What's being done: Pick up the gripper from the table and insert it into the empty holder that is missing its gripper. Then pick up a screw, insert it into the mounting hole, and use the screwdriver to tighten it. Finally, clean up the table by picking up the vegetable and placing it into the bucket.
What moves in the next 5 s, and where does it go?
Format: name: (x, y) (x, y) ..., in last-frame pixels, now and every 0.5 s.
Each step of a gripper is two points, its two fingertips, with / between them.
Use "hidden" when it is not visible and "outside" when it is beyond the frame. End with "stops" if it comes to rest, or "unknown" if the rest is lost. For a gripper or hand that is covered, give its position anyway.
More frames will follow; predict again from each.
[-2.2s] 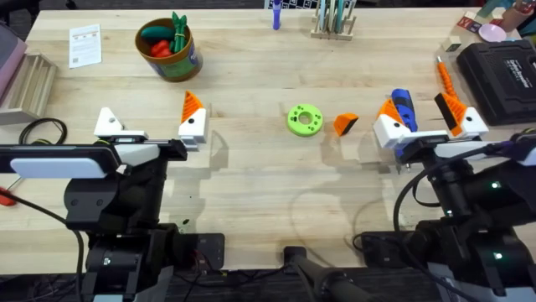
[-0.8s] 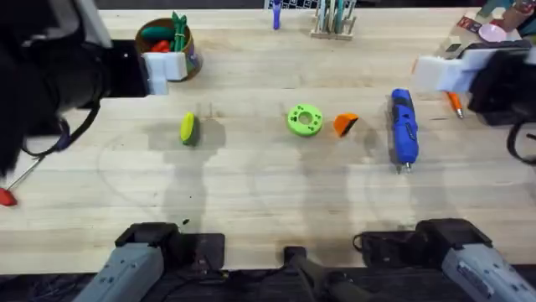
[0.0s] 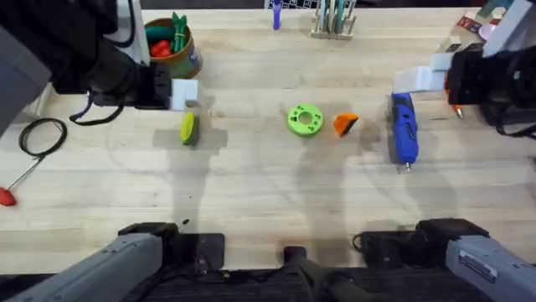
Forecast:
robot's left gripper: (144, 102)/(191, 102) (173, 122)/(210, 121) (180, 133)/(215, 131) (201, 129)/(201, 129) (197, 126)/(197, 126) (184, 88)/(184, 88) (162, 88)/(204, 88) (162, 87)/(204, 87) (156, 84)/(200, 84) (153, 46)/(200, 53) (132, 43)/(191, 55)
robot's right gripper: (400, 83)/(448, 82) (401, 83)/(448, 82) (400, 84)/(448, 84) (400, 85)/(448, 84) (400, 85)/(448, 85) (400, 85)/(448, 85) (400, 85)/(448, 85) (399, 98)/(447, 98) (399, 124)/(446, 123) (400, 133)/(447, 133) (400, 133)/(447, 133)

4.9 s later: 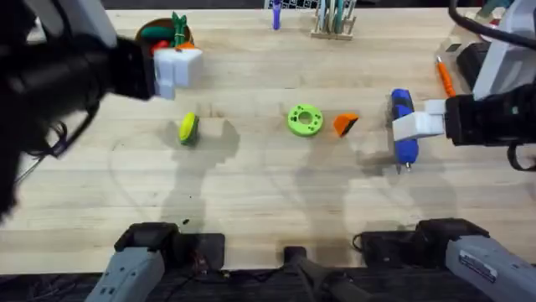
robot's left gripper: (129, 36)/(188, 47) (162, 72)/(213, 88) (170, 86)/(219, 104) (163, 74)/(217, 96) (171, 72)/(224, 97) (221, 103)/(257, 137) (245, 126)/(271, 164) (249, 131)/(273, 170) (251, 134)/(274, 174) stops

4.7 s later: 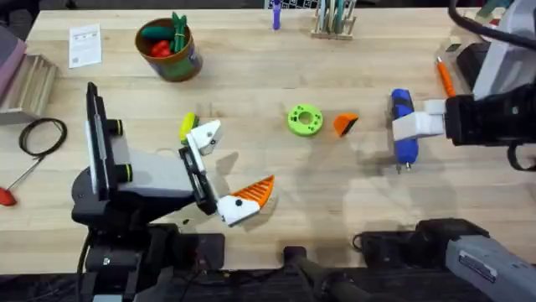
orange gripper finger with black pad: (345, 124) (345, 124) (345, 124) (345, 124) (345, 124) (345, 124) (345, 124) (345, 124) (343, 123) (349, 106) (330, 70)
robot's right gripper: (400, 133)/(447, 133) (400, 133)/(447, 133) (400, 133)/(447, 133) (387, 129)/(431, 126) (358, 108)/(399, 95) (339, 114)/(376, 101) (335, 126)/(369, 115) (335, 126)/(365, 116) (348, 121)/(350, 120) (351, 117)/(351, 117) (354, 58)/(354, 58)

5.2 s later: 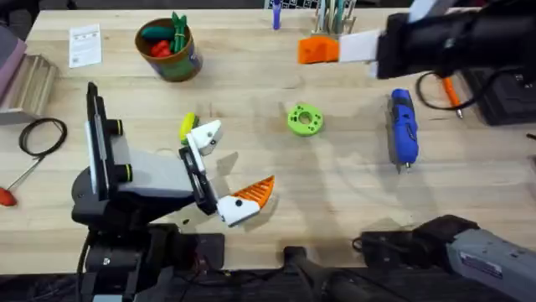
orange gripper finger with black pad: (317, 50) (299, 74) (277, 96) (256, 125) (250, 135) (247, 140) (243, 142) (240, 143) (236, 143) (234, 141) (231, 140)
robot's right gripper: (331, 54)/(331, 54) (312, 78)/(312, 78) (289, 103)/(289, 103) (271, 125)/(271, 125) (266, 131)/(266, 131) (264, 131)/(264, 131) (260, 138)/(260, 138) (257, 138)/(257, 138) (253, 138)/(253, 138) (252, 136)/(252, 136) (248, 135)/(248, 135)

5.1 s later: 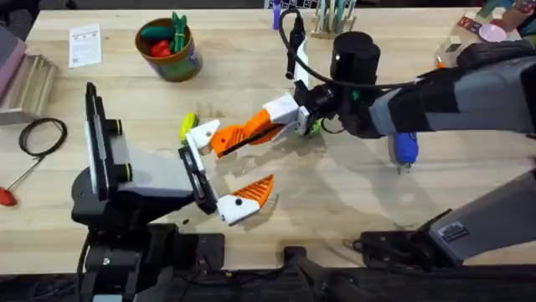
orange gripper finger with black pad: (230, 140) (226, 138) stops
robot's right gripper: (247, 134)/(247, 134) (240, 130)/(240, 130) (238, 128)/(238, 128) (233, 129)/(233, 129) (232, 129)/(232, 129) (232, 129)/(232, 129) (225, 114)/(236, 135) (234, 101)/(242, 121) (272, 41)/(282, 64) (297, 61)/(328, 49) (307, 78)/(337, 49)

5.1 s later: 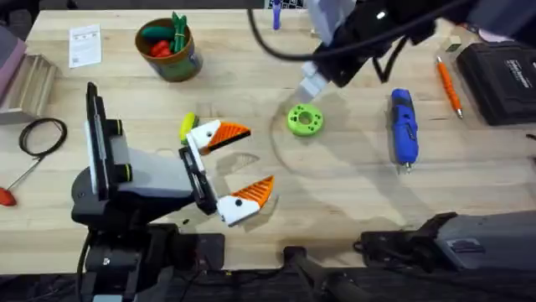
robot's right gripper: (305, 87)/(333, 57) (296, 114)/(315, 83) (292, 123)/(309, 97) (290, 126)/(303, 106) (288, 128)/(299, 111) (288, 127)/(297, 113) (290, 128)/(299, 114) (290, 125)/(297, 115) (293, 120)/(294, 118) (294, 119)/(294, 119) (299, 115)/(299, 115)

